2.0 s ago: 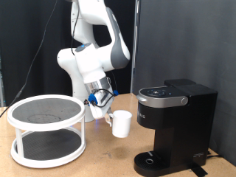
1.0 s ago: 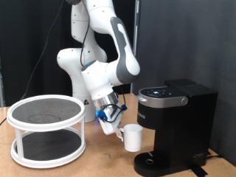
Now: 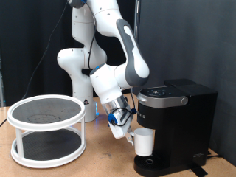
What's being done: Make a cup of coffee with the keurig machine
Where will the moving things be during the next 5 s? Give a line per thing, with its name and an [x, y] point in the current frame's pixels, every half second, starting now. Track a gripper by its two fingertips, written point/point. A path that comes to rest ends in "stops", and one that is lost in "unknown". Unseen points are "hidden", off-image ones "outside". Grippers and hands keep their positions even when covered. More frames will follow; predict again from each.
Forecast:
white mug: [143, 142] [144, 146] [145, 150] [145, 153] stops
gripper: [131, 138]/[131, 138] [132, 141]/[132, 141] [133, 140]/[133, 141] [133, 138]/[131, 144] [121, 132]/[119, 141] [116, 126]/[114, 134] [119, 110]/[120, 119] [123, 92]/[124, 100] [126, 75]/[128, 81] [129, 58]/[129, 62] [136, 47]/[136, 50]

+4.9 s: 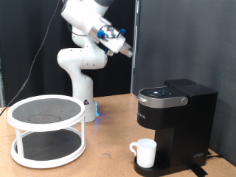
gripper: [133, 52]/[132, 55] [149, 20]/[154, 25] [153, 22]/[159, 30] [147, 43]/[153, 49] [167, 15]/[175, 17] [169, 16]/[180, 19] [157, 27]/[169, 33] [142, 47]/[153, 55] [136, 51]/[146, 59] [146, 50]/[157, 56] [147, 53]/[159, 56]

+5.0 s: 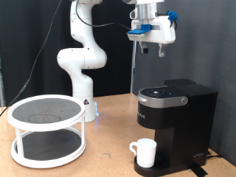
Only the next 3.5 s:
gripper: [147, 53]/[159, 56] [150, 54]/[163, 56] [148, 65]/[162, 68] [150, 77]/[154, 79] [152, 86]/[152, 86] [154, 90]/[154, 90] [156, 91]/[156, 91] [157, 91]/[157, 91]

